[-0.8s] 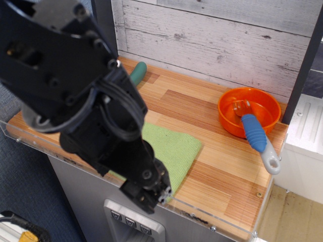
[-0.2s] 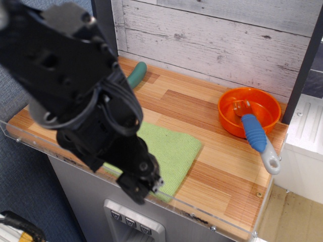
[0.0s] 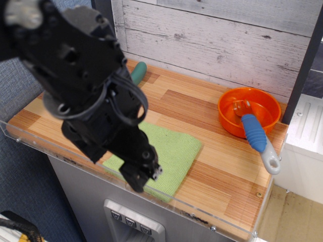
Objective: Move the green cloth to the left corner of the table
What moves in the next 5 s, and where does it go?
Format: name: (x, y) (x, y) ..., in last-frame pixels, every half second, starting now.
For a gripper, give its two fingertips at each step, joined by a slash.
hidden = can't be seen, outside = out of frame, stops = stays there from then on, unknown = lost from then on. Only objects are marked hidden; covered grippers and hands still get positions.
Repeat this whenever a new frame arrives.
green cloth: (154, 158) (154, 158) (154, 158) (152, 157) (140, 149) (121, 133) (91, 123) (76, 119) (74, 119) stops
black robot gripper: (94, 162)/(139, 192) (116, 157)/(155, 178) (132, 155)/(166, 170) (135, 156)/(166, 172) (123, 150)/(150, 165) (105, 133)/(131, 146) (76, 123)/(102, 135) (61, 120)/(87, 130) (55, 105)/(84, 115) (55, 93)/(87, 103) (59, 86)/(94, 95)

